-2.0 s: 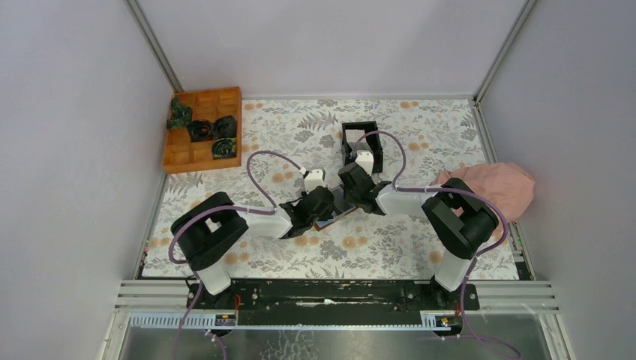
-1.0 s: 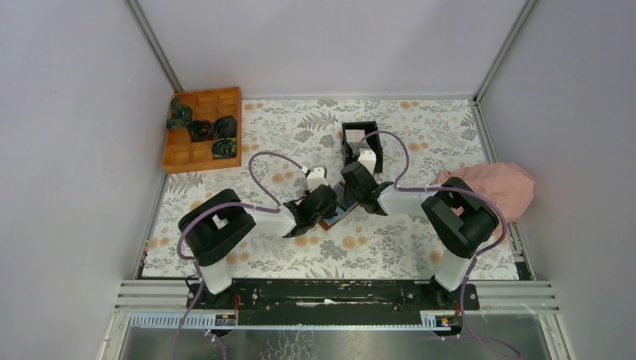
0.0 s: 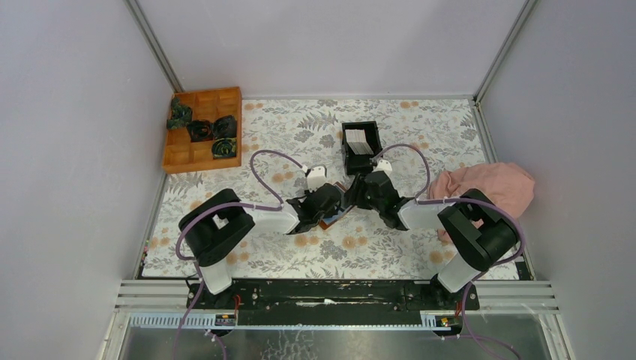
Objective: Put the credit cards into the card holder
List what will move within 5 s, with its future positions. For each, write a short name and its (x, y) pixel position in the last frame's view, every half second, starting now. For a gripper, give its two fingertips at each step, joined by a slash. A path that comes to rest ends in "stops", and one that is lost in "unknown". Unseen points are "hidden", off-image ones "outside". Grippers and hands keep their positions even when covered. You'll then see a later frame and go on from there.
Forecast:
robot's left gripper: (330, 204)/(330, 204) (330, 203)/(330, 203) (329, 203)/(329, 203) (329, 203)/(329, 203) (329, 203)/(329, 203) (329, 203)/(329, 203) (330, 203)/(330, 203) (327, 203)/(334, 202) (297, 216)/(313, 212) (301, 218)/(316, 214) (308, 222)/(314, 219)
robot's right gripper: (346, 198)/(358, 200) (348, 204)/(359, 207) (346, 219)/(355, 223) (345, 217)/(354, 222) (354, 215)/(364, 222) (348, 211)/(357, 217) (345, 211)/(352, 215) (347, 214)/(348, 215) (350, 218)/(351, 219) stops

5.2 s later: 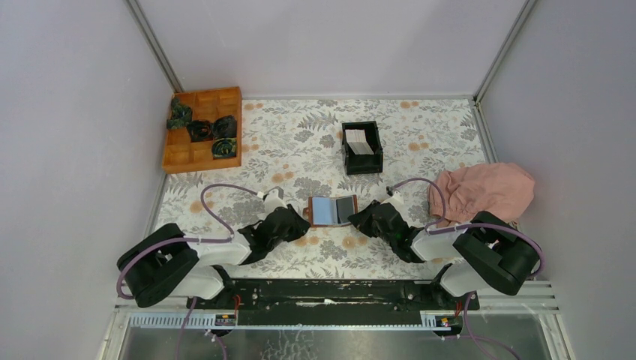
brown leather card holder: (332, 210) (333, 210) (334, 210) (337, 209) (339, 208) (341, 211) (342, 214) stops
robot's left gripper: (307, 224)/(310, 223) (311, 221)/(313, 220) (314, 216)/(316, 216) (328, 209)/(329, 209) (335, 209)/(337, 208) (333, 210)/(341, 207) (329, 213)/(338, 210) (330, 214)/(338, 211) (330, 214)/(336, 212) (325, 221)/(329, 219) (324, 222)/(329, 220)
robot's right gripper: (351, 219)/(352, 219) (351, 219)/(352, 219) (351, 219)/(352, 220) (350, 220)/(351, 220) (348, 219)/(349, 220) (345, 221)/(347, 221) (345, 231)/(353, 231) (349, 234)/(359, 234) (355, 231)/(364, 232) (368, 233)/(372, 234) (376, 232)/(377, 232)

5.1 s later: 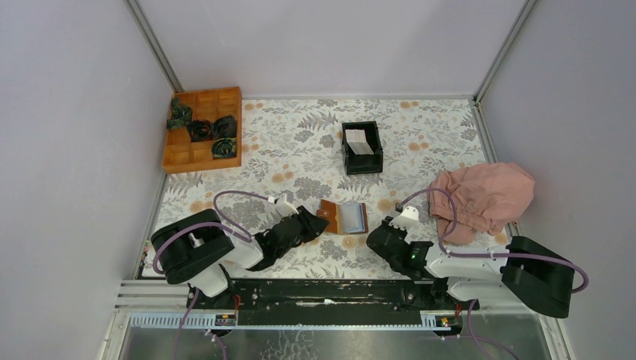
brown leather card holder: (343, 217) (341, 217) (340, 217) (340, 216) (339, 214) (335, 213) (332, 212) (326, 211) stops
robot's right gripper: (376, 230)/(377, 230) (367, 227)/(368, 227) (368, 231)/(369, 231) (363, 228)/(364, 228) (357, 221)/(358, 221) (349, 216)/(350, 216) (342, 214)/(343, 214) (335, 212)/(336, 212) stops

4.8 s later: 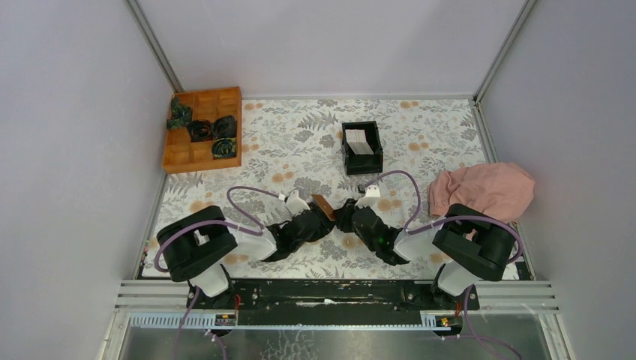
brown leather card holder: (323, 210) (322, 209) (321, 208) (320, 210) (321, 214) (321, 216) (321, 216) (320, 216) (319, 216) (326, 219) (336, 226)
robot's left gripper: (329, 225)/(334, 222) (333, 224)/(334, 224) (333, 225)/(336, 223) (320, 230)/(339, 220) (307, 247)/(325, 235) (311, 237)/(328, 230) (310, 235)/(325, 231) (293, 234)/(312, 232) (287, 235)/(308, 236) (296, 237)/(316, 237) (289, 227)/(308, 224)
robot's right gripper: (333, 212)/(337, 212) (330, 209)/(334, 208) (323, 206)/(327, 206) (324, 195)/(327, 196) (321, 207)/(325, 208) (323, 209)/(326, 209) (323, 209)/(326, 209) (322, 208)/(326, 209) (322, 208)/(325, 209) (327, 210)/(332, 210) (342, 221)/(348, 221)

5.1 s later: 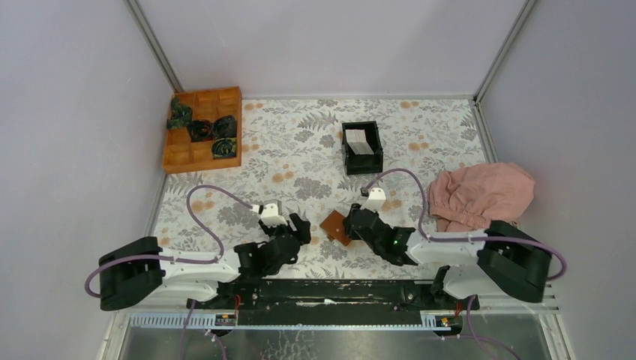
brown leather card holder: (337, 227) (338, 227) (337, 227) (328, 224) (324, 223) (324, 222) (324, 222) (321, 220) (318, 216) (311, 208) (311, 207)
robot's left gripper: (290, 224)/(309, 222) (308, 208)/(325, 208) (315, 211)/(325, 211) (303, 223)/(312, 222) (299, 221)/(308, 220) stops
robot's right gripper: (344, 220)/(350, 220) (361, 226)/(362, 226) (356, 232)/(356, 232) (347, 213)/(347, 213) (323, 192)/(323, 192) (337, 179)/(339, 179) (349, 224)/(350, 224) (344, 239)/(345, 238) (333, 223)/(335, 223) (326, 210)/(331, 209) (328, 212)/(339, 209)

